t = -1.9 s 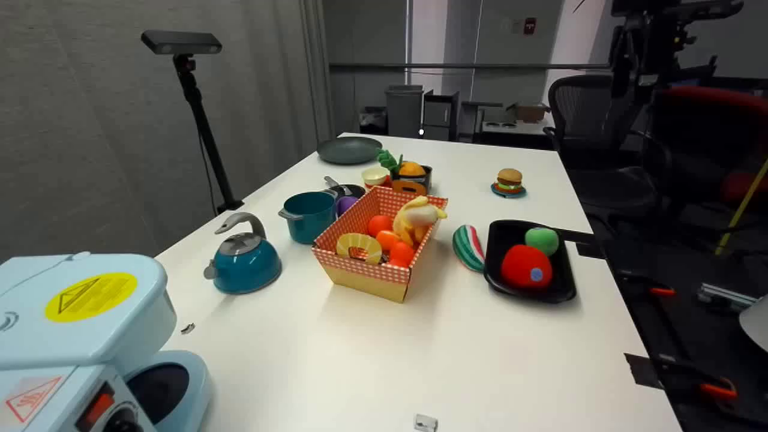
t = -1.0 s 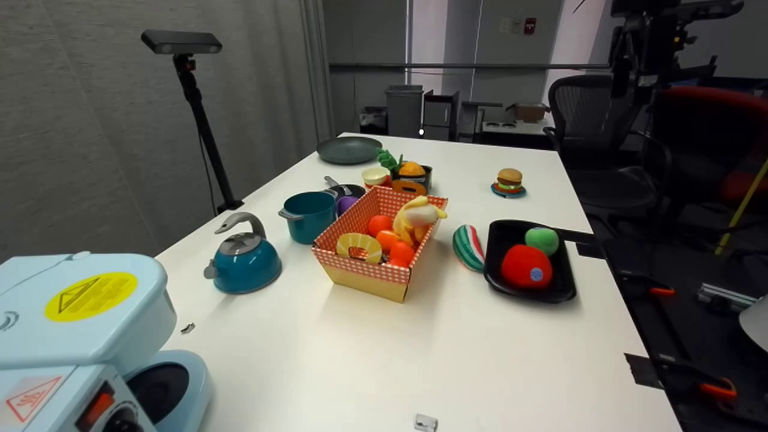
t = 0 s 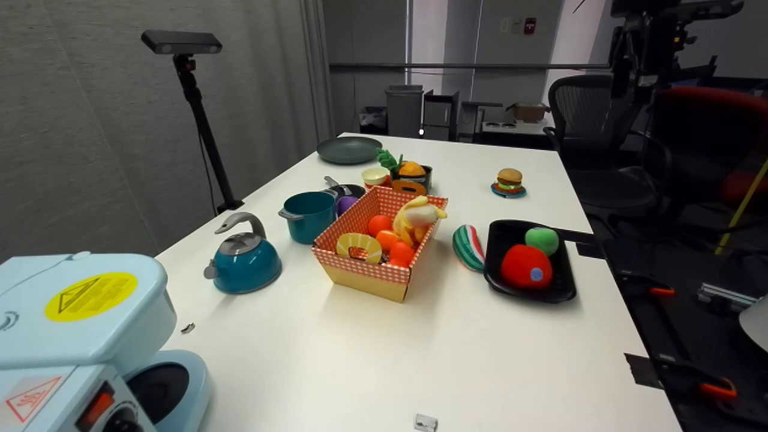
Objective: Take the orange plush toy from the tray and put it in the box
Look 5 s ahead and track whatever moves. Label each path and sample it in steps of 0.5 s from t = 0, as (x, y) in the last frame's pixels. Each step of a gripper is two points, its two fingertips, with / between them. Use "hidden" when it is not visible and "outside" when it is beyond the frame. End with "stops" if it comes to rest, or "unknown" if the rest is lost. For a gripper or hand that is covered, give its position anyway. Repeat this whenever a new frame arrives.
gripper: (618, 97)/(638, 104) (617, 98)/(637, 106) (606, 106)/(625, 115) (578, 139)/(598, 155) (559, 175)/(583, 196) (545, 199)/(571, 223) (533, 218)/(561, 245) (526, 236)/(557, 264) (522, 249)/(553, 277) (522, 262)/(541, 279) (520, 263)/(530, 271)

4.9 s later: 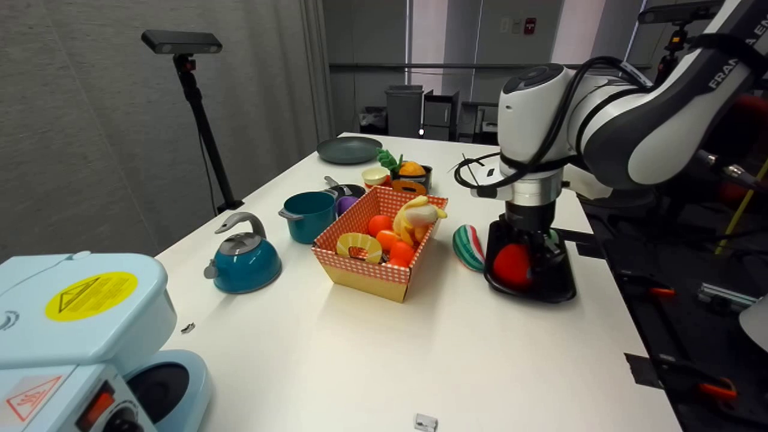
red-orange round plush toy: (515, 266) (507, 247) (506, 194) (505, 138) (505, 124) (497, 126) (475, 135) (440, 144) (417, 146) (397, 149) (379, 247)
gripper: (521, 263)/(532, 273) (515, 248)/(523, 256) (513, 191)/(520, 198) (516, 142)/(525, 148) (515, 132)/(523, 138) (515, 132)/(523, 138) (493, 140)/(497, 146) (456, 149)/(459, 156) (420, 152)/(421, 160) (412, 152)/(413, 163) (409, 137)/(413, 164)

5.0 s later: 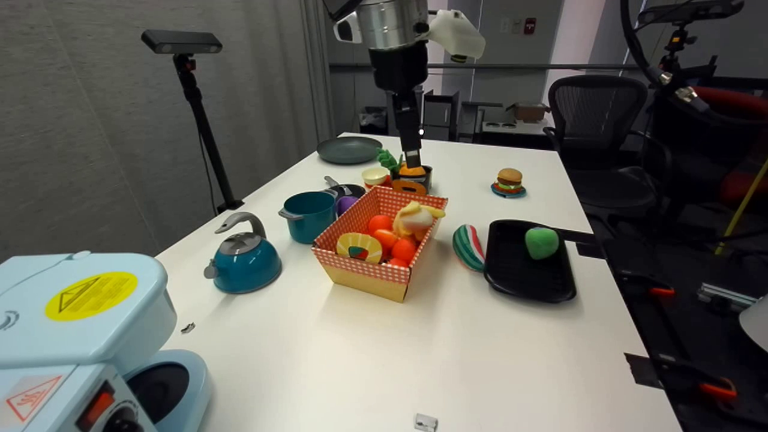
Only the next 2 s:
yellow peeled banana plush: (415, 221) (403, 229) stops
gripper: (409, 137)/(413, 164) (414, 121)/(421, 147) (445, 99)/(457, 120) stops

